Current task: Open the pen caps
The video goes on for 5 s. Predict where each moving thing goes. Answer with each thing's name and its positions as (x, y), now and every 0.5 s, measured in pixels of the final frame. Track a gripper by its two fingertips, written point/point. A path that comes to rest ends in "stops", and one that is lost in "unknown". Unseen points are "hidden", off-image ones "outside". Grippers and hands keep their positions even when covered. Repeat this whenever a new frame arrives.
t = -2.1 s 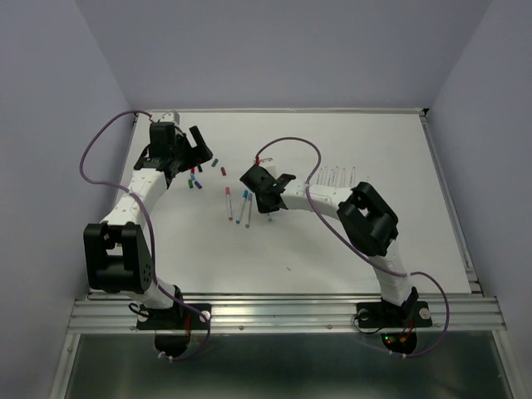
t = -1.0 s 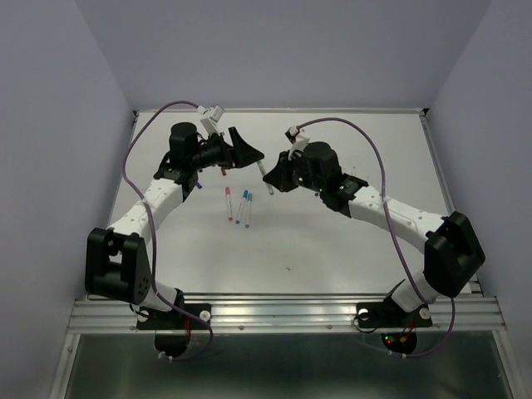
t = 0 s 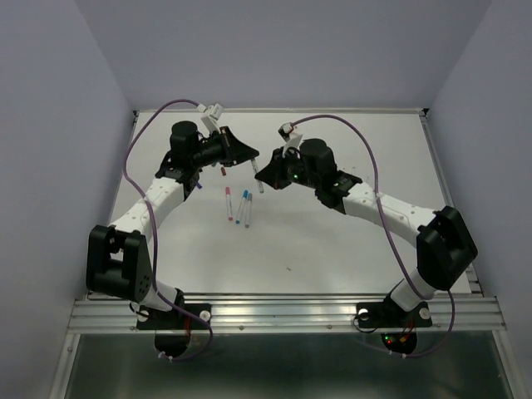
white pen with light green end: (257, 175) (247, 160) (224, 126) (238, 146) (247, 159) (264, 223) (284, 199) (313, 187) (322, 185) (329, 184) (341, 181)
light green pen cap: (253, 160) (241, 145) (215, 111) (231, 131) (239, 143) (228, 119) (204, 125) (204, 165) hidden (205, 181) (206, 184)
robot's left gripper: (258, 152)/(258, 152) (245, 137)/(246, 137) (217, 102)/(218, 101) (234, 128)/(236, 127) (241, 132)/(243, 132) (229, 111)/(231, 110) (202, 119)/(205, 117) (203, 165)/(205, 163) (200, 175)/(203, 174) (201, 176)/(207, 173) (198, 176)/(215, 168)
robot's right gripper: (256, 175)/(256, 175) (246, 196)/(246, 196) (245, 236)/(249, 229) (231, 164)/(250, 149) (238, 155)/(239, 155) (256, 221)/(257, 220) (277, 199)/(279, 199) (310, 186)/(312, 186) (319, 182)/(322, 183) (326, 183)/(328, 184) (339, 182)/(341, 182)

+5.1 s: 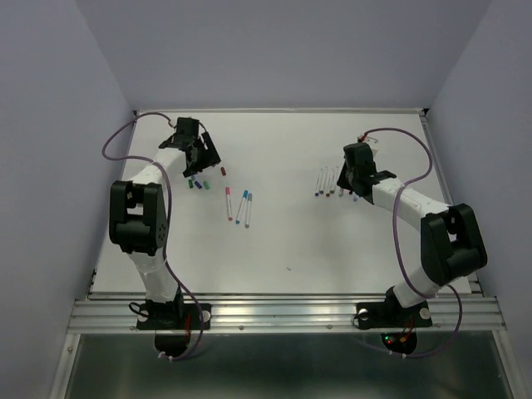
white pen with grey end: (249, 210) (249, 210) (249, 210) (249, 210) (249, 210) (248, 211) (248, 211) (255, 211) (268, 191) (267, 176) (258, 173)
grey pen cap: (250, 197) (250, 197) (250, 197) (250, 197) (250, 197) (250, 197) hidden hidden (266, 162) (261, 161) (253, 159)
robot's left gripper: (198, 171)/(217, 162) (195, 156)/(218, 145) (197, 158)/(219, 148) (198, 159)/(221, 149) (198, 162)/(221, 153) (196, 167)/(219, 157) (194, 168)/(216, 158) (192, 169)/(214, 159) (207, 161)/(228, 155) (241, 153)/(258, 152) (247, 151)/(257, 150)
robot's right gripper: (342, 179)/(345, 180) (352, 173)/(355, 173) (348, 176)/(354, 177) (330, 168)/(355, 173) (256, 193)/(281, 187) (245, 207)/(269, 199) (245, 213)/(269, 203) (256, 210)/(257, 210) (276, 196)/(277, 196) (258, 183)/(259, 182) (253, 174)/(254, 173)

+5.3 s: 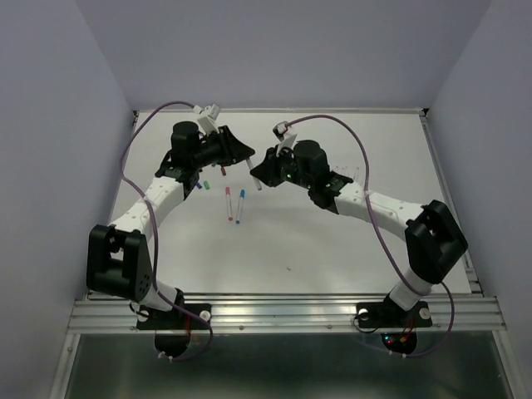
white pen with grey end: (253, 172) (251, 171) (249, 168) (248, 184) (257, 217) (295, 191) (305, 187) (320, 185) (352, 185) (373, 190) (369, 189)
grey pen cap: (248, 158) (246, 157) (244, 154) hidden hidden hidden (199, 175) stops
robot's left gripper: (251, 151)/(254, 150) (251, 150)/(253, 149) (248, 147)/(250, 146) (241, 141)/(244, 140) (200, 94)/(203, 92) (195, 157)/(198, 155) (196, 172)/(199, 170) (194, 172)/(203, 168) (191, 149)/(214, 139) (191, 153)/(214, 144) (193, 155)/(216, 145)
robot's right gripper: (250, 171)/(251, 170) (250, 168)/(251, 168) (246, 166)/(248, 165) (242, 170)/(244, 168) (251, 238)/(252, 236) (294, 189)/(297, 188) (307, 185)/(309, 184) (312, 184)/(314, 184) (354, 179)/(357, 180) (373, 189)/(375, 190) (364, 185)/(373, 188)

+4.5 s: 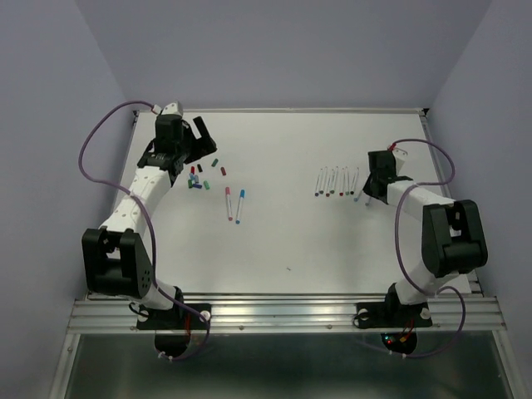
white pen with blue end: (240, 207) (240, 207) (240, 207) (240, 207) (240, 207) (244, 207) (257, 208) (262, 194) (261, 181) (258, 177) (257, 176)
blue pen cap: (242, 193) (242, 193) (242, 193) (242, 193) hidden hidden hidden (256, 169) (253, 166) (250, 162) (250, 160)
white pen with pale blue end: (362, 188) (355, 186) stops
robot's left gripper: (191, 153)/(214, 144) (193, 155)/(216, 145) (193, 155)/(216, 146) (192, 159)/(215, 149) (188, 164)/(211, 154) (182, 165)/(205, 154) (180, 165)/(203, 154) (203, 159)/(223, 152) (241, 155)/(257, 154) (250, 155)/(255, 155) (253, 154)/(255, 154)
robot's right gripper: (373, 189)/(375, 190) (364, 185)/(373, 188) (346, 169)/(371, 177) (258, 187)/(284, 183) (238, 200)/(263, 193) (241, 208)/(265, 203) (254, 208)/(256, 208) (274, 200)/(276, 199) (254, 181)/(256, 180) (253, 176)/(254, 175) (251, 173)/(253, 171)

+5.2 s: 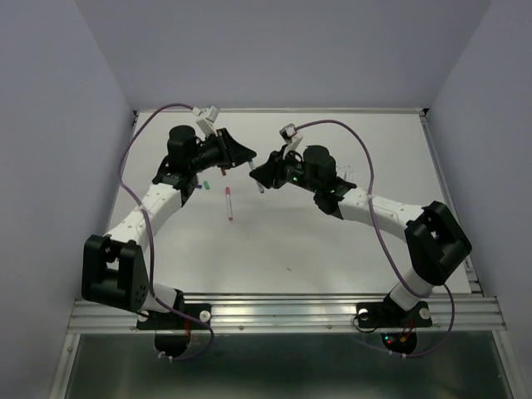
white pen with blue end: (256, 175) (258, 188) (271, 229) (294, 196) (317, 193) (327, 193) (348, 185) (360, 181) (356, 184) hidden (359, 187)
blue pen cap: (250, 160) (243, 152) (212, 126) (196, 151) (198, 172) (222, 177) (229, 180) (229, 180) (229, 180) (229, 180) hidden
robot's left gripper: (253, 153)/(256, 152) (253, 153)/(255, 152) (208, 107)/(211, 105) (192, 150)/(195, 148) (193, 170)/(196, 168) (191, 172)/(200, 167) (191, 158)/(211, 148) (196, 161)/(218, 152) (197, 162)/(219, 154) (195, 163)/(218, 153) (184, 160)/(207, 148)
robot's right gripper: (249, 172)/(255, 169) (251, 177)/(252, 176) (261, 234)/(262, 233) (292, 190)/(294, 190) (314, 190)/(316, 190) (323, 190)/(325, 191) (352, 179)/(354, 180) (362, 177)/(364, 178) (356, 177)/(364, 179) (292, 177)/(317, 176) (225, 202)/(249, 192)

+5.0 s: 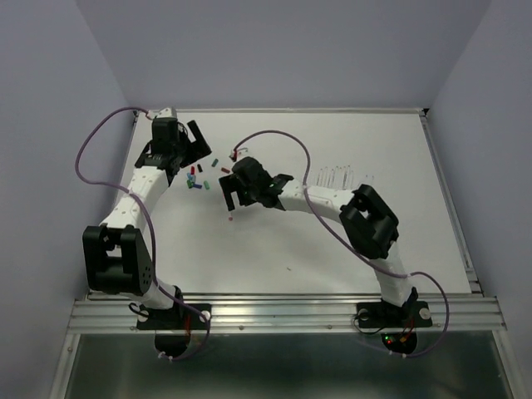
white pen with pink end: (229, 204) (229, 204) hidden (250, 203) (247, 186) (245, 176) (244, 173) (242, 170) (241, 169) (244, 168) (257, 225)
robot's left gripper: (185, 159)/(208, 148) (177, 166)/(199, 153) (174, 166)/(196, 152) (193, 164)/(213, 153) (223, 155)/(241, 150) (233, 154)/(245, 150) (238, 151)/(244, 149) (241, 150)/(243, 149) (240, 149)/(242, 148) (240, 147)/(242, 146) (193, 100)/(195, 98)
robot's right gripper: (228, 200)/(252, 191) (219, 209)/(242, 198) (229, 207)/(231, 207) (262, 199)/(264, 199) (247, 185)/(249, 184) (244, 179)/(245, 178) (242, 174)/(244, 173) (240, 169)/(242, 168) (237, 167)/(241, 164) (237, 171)/(239, 169) (256, 233)/(257, 231)

